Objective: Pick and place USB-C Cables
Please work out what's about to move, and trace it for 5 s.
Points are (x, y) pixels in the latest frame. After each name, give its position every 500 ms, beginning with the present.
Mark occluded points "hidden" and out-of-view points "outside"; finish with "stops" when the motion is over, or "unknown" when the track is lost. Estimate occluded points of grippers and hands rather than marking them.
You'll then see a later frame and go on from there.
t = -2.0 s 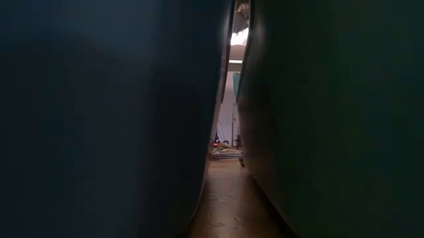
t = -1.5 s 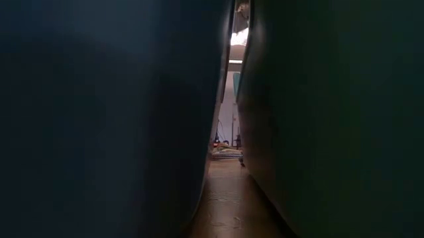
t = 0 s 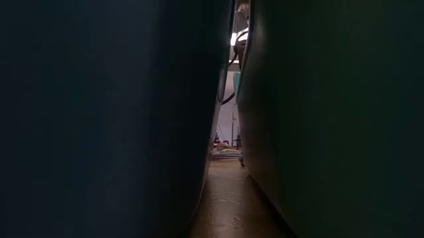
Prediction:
green plastic bin: (337, 116) (337, 116) (337, 116) (337, 116) (337, 116) (337, 116) (337, 108) (332, 96) (328, 113) stops

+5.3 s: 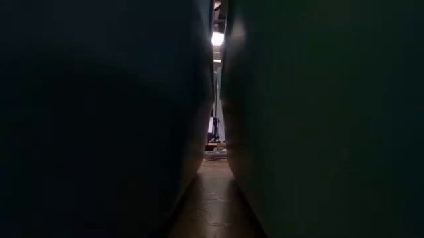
green plastic bin: (327, 115) (327, 115) (327, 115) (327, 115) (327, 115) (327, 115) (334, 101) (329, 107) (322, 116) stops

